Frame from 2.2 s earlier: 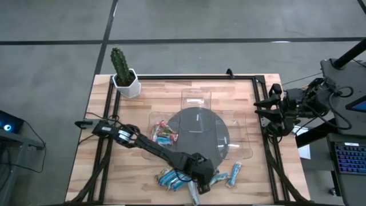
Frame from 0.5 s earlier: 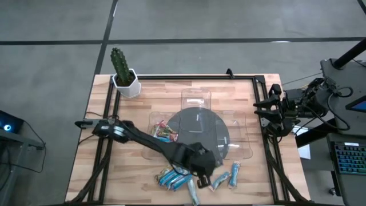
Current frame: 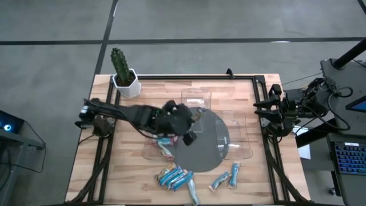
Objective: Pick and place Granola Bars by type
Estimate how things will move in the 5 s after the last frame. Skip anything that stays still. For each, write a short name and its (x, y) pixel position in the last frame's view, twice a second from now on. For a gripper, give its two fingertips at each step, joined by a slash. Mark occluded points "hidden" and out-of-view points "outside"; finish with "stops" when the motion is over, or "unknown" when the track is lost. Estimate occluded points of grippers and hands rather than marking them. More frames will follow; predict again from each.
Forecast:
dark silver-wrapped granola bar: (197, 116) (198, 105) (197, 99) (196, 98) (193, 109) stops
robot's left gripper: (194, 120)/(194, 120) (195, 109)/(195, 109) (192, 102)/(192, 102) (194, 101)/(194, 101) (193, 100)/(195, 102) (200, 112)/(202, 115) (190, 162)/(190, 166) (181, 179)/(183, 183) (182, 166)/(182, 166) (164, 144)/(164, 144) (143, 128)/(143, 128)
robot's right gripper: (254, 111)/(253, 106) (254, 111)/(253, 106) (253, 112)/(252, 107) (253, 113)/(252, 107) (253, 113)/(252, 107) (252, 114)/(251, 108) (251, 115)/(250, 109) (251, 115)/(250, 109) (251, 115)/(250, 109) (247, 119)/(246, 113) (234, 141)/(232, 135)

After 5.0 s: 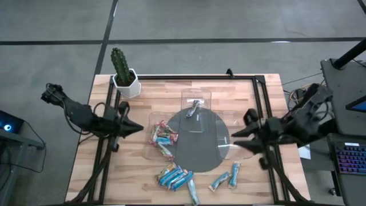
robot's right gripper: (234, 141)/(232, 135) (203, 159)/(202, 145) (187, 181)/(186, 163) (186, 188)/(182, 174) (186, 194)/(183, 182) (184, 192)/(181, 181) (184, 192)/(181, 181) (183, 189)/(181, 178) (184, 188)/(182, 179) (183, 185)/(183, 181) (182, 183)/(182, 181)

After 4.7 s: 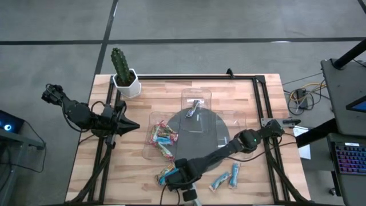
blue granola bar: hidden hidden hidden (183, 116) (189, 114) (193, 121) stops
robot's left gripper: (139, 126)/(139, 126) (139, 126)/(139, 126) (139, 126)/(139, 126) (139, 126)/(139, 126) (138, 125)/(138, 125) (138, 125)/(138, 125) (138, 125)/(138, 125) (141, 127)/(141, 127) (144, 128)/(144, 128) (145, 128)/(145, 128) (148, 129)/(148, 129)
robot's right gripper: (182, 185)/(182, 182) (185, 177)/(184, 175) (181, 143)/(181, 140) (188, 111)/(189, 109) (194, 111)/(194, 109) (199, 118)/(200, 114) (189, 117)/(190, 110) (211, 116)/(209, 108) (229, 137)/(224, 129) (247, 123)/(244, 117) (252, 122)/(250, 118)

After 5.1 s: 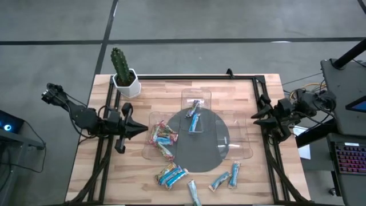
robot's left gripper: (148, 128)/(148, 128) (147, 123)/(147, 123) (149, 128)/(149, 128) (156, 141)/(156, 141) (162, 158)/(162, 158) (167, 169)/(167, 169) (168, 174)/(168, 174) (166, 173)/(166, 173) (171, 177)/(171, 177) (172, 179)/(172, 180) (171, 171)/(174, 177)

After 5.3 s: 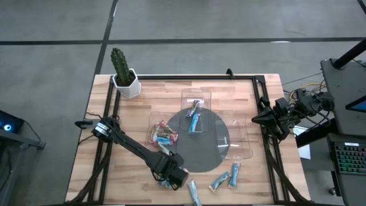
robot's left gripper: (168, 169)/(174, 177) (169, 172)/(174, 179) (169, 172)/(174, 180) (171, 172)/(175, 181) (169, 176)/(178, 180) (172, 183)/(178, 190) (160, 182)/(160, 190) (163, 170)/(160, 177) (169, 169)/(166, 176) (170, 170)/(167, 177) (174, 174)/(172, 181)

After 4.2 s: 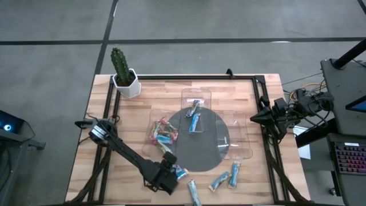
blue granola bar: (170, 176) hidden hidden hidden (172, 176) (172, 176) (173, 176) (173, 176) (175, 173) (180, 160) (185, 147)
robot's left gripper: (168, 168)/(164, 174) (174, 173)/(171, 180) (176, 175)/(175, 183) (175, 180)/(178, 187) (171, 183)/(177, 187) (168, 180)/(174, 183) (168, 179)/(174, 182) (167, 179)/(173, 182) (169, 180)/(173, 182) (173, 183)/(174, 184) (177, 168)/(179, 169)

